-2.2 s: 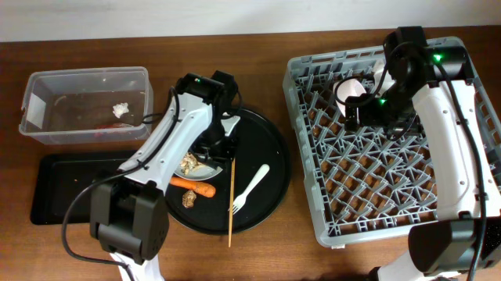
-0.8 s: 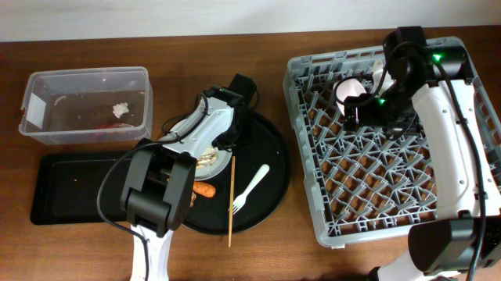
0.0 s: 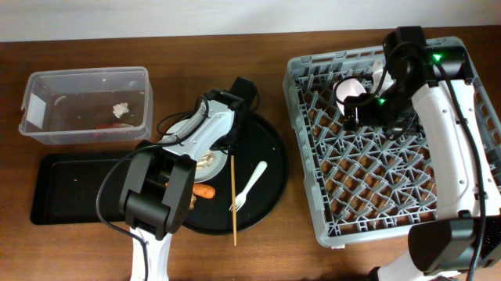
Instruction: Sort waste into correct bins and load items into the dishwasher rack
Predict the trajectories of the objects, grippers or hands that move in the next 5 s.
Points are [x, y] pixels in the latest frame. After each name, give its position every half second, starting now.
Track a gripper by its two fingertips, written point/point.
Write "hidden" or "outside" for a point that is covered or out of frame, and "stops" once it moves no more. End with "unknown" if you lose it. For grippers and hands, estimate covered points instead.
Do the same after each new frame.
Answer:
grey plate: [194, 150] [185, 154] [180, 156] [169, 158] [145, 162] [125, 165] [116, 166] [115, 168] [116, 173] [115, 181] [123, 177]
rice and food scraps: [194, 157] [185, 161] [176, 164] [162, 165] [142, 164] [126, 164] [117, 165] [114, 170] [112, 177] [106, 187] [108, 187]
robot's left gripper: [227, 146]/[227, 146] [218, 149]/[218, 149] [213, 151]/[213, 151] [204, 155]/[204, 155] [171, 148]/[171, 148] [158, 148]/[158, 148] [151, 148]/[151, 148] [148, 147]/[148, 147] [148, 149]/[148, 149] [140, 159]/[140, 159] [146, 153]/[146, 153]

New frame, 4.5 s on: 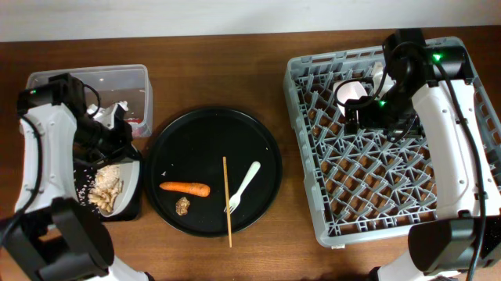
grey plate: [115, 181] [123, 177] [127, 172] [119, 163] [110, 155] [110, 154] [133, 155] [183, 158] [232, 161] [240, 160] [240, 160]
robot's left gripper: [140, 159]/[140, 159] [146, 153]/[146, 153] [140, 153]/[140, 153] [116, 150]/[116, 150] [105, 143]/[105, 143] [106, 144]/[106, 144] [106, 143]/[106, 143] [202, 144]/[202, 144] [253, 165]/[257, 167] [204, 147]/[218, 150] [132, 152]/[152, 147]
robot's right gripper: [346, 132]/[388, 135] [346, 133]/[388, 136] [346, 133]/[388, 136] [346, 133]/[388, 136] [347, 134]/[389, 136] [347, 134]/[389, 137] [348, 134]/[390, 137] [348, 134]/[390, 137] [348, 134]/[390, 137] [343, 134]/[384, 137] [258, 147]/[296, 139]

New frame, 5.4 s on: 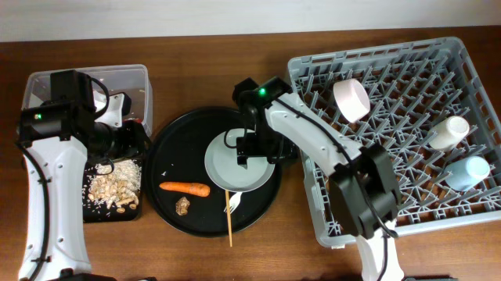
grey plate: [240, 160] [239, 160] [234, 159] hidden hidden [410, 82] [408, 78] hidden [413, 75] [413, 74] [399, 78]
robot's right gripper: [247, 167]/[283, 166] [249, 169]/[276, 174] [269, 160]/[269, 160] [339, 86]/[339, 86] [479, 63]/[479, 63] [451, 83]/[451, 83] [416, 87]/[428, 89] [403, 81]/[449, 91] [423, 83]/[453, 97] [470, 83]/[470, 83] [408, 88]/[411, 89]

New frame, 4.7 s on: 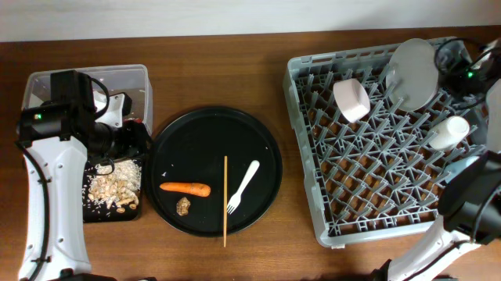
grey plate: [413, 74] [390, 80] stops
white plastic fork: [243, 187] [243, 187] [243, 187] [246, 186] [255, 183] [264, 179] [279, 177] [299, 176] [319, 174] stops
wooden chopstick: [225, 201] [225, 201] [225, 201] [225, 201] [225, 201] [225, 201] [225, 201] [225, 201] [224, 201] [224, 201] [257, 186]
robot's right gripper: [444, 85]/[445, 85] [408, 91]/[415, 95] [357, 109]/[368, 111] [246, 163]/[263, 159] [228, 190]/[249, 189] [246, 193]/[247, 193] [308, 152]/[310, 152] [319, 170]/[329, 169] [270, 153]/[283, 151] [216, 207]/[228, 203] [242, 199]/[243, 199]

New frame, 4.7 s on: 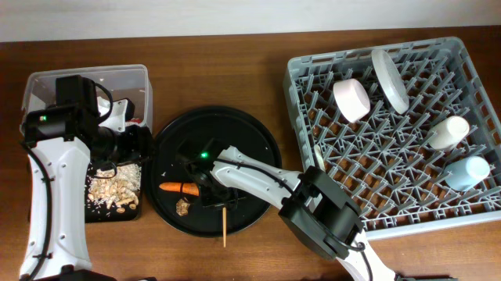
orange carrot: [186, 188] [186, 188] [186, 188] [186, 188] [186, 188] [186, 188] [187, 188] [188, 185] [134, 172] [102, 177] [93, 196]
wooden chopstick: [224, 201] [278, 176] [333, 150] hidden hidden hidden hidden hidden hidden hidden hidden
robot's left gripper: [132, 158]/[158, 151] [132, 159]/[158, 151] [132, 159]/[158, 151] [132, 159]/[158, 152] [145, 147]/[178, 144] [177, 169]/[211, 150] [180, 198]/[206, 171] [182, 189]/[189, 181] [153, 154]/[159, 149] [84, 186]/[88, 180] [89, 195]/[104, 171]
robot's right gripper: [221, 207]/[229, 205] [265, 168]/[266, 168] [331, 147]/[332, 147] [325, 160]/[334, 159] [323, 139]/[344, 138] [350, 137]/[373, 138] [369, 135]/[392, 139] stops

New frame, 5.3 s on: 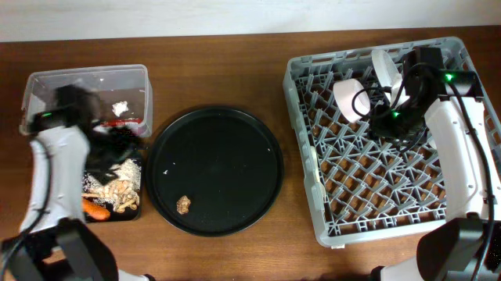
brown food lump: [183, 205] [185, 205] [167, 187] [116, 173] [81, 186] [81, 180] stops
robot's left gripper: [115, 177]/[138, 150] [174, 211]/[201, 200] [176, 203]/[183, 199] [95, 169]/[101, 162] [78, 189]/[93, 168] [153, 162]/[189, 156] [138, 156]/[181, 159] [116, 180]/[164, 181] stops
robot's right gripper: [369, 137]/[392, 141] [369, 137]/[392, 141] [369, 137]/[392, 141] [369, 137]/[392, 141] [369, 137]/[392, 141] [356, 139]/[383, 142] [357, 147]/[386, 149] [371, 167]/[416, 169] [369, 166]/[414, 168] [367, 192]/[411, 193] [357, 167]/[400, 164]

